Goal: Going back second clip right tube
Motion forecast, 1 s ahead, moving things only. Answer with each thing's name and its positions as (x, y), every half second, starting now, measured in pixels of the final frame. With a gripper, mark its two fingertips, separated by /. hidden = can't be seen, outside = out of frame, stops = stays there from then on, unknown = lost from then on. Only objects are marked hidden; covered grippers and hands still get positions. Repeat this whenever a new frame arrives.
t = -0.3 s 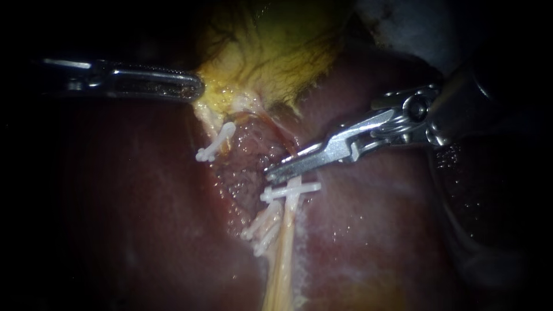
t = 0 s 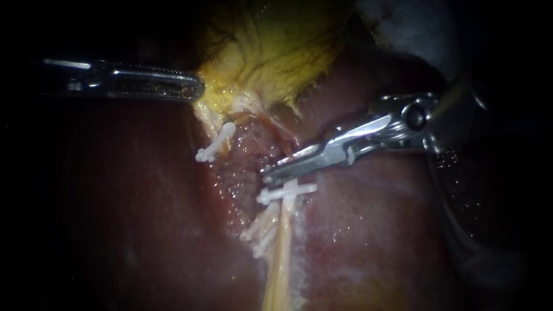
white surgical clip: (286, 172) (260, 192) (258, 193)
white surgical clip: (287, 193) (261, 216) (260, 216)
thin pale tissue tube (cystic artery): (285, 203) (264, 206) (263, 206)
right gripper: (261, 175)/(264, 183) (266, 155)/(263, 201) (313, 164)/(316, 219)

